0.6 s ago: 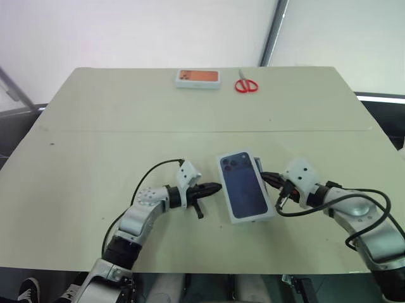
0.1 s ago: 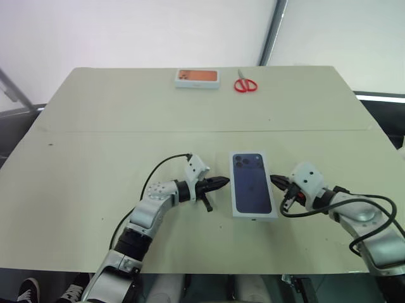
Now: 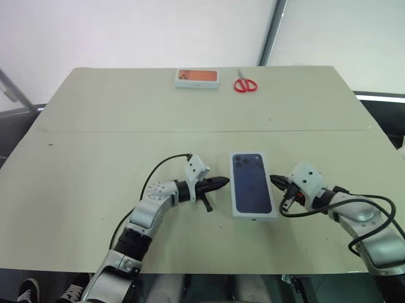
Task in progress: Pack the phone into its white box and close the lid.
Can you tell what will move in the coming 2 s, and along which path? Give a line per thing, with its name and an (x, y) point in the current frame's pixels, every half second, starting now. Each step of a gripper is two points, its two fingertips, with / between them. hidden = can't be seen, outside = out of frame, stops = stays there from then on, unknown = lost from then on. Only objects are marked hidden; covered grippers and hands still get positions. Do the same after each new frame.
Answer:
left gripper: (230, 179)/(229, 181) (231, 178)/(230, 180) (231, 177)/(230, 179) (229, 165)/(228, 167) (236, 168)/(236, 170)
right gripper: (270, 175)/(270, 178) (270, 179)/(271, 182) (270, 185)/(271, 188) (273, 166)/(273, 168) (269, 172)/(269, 174)

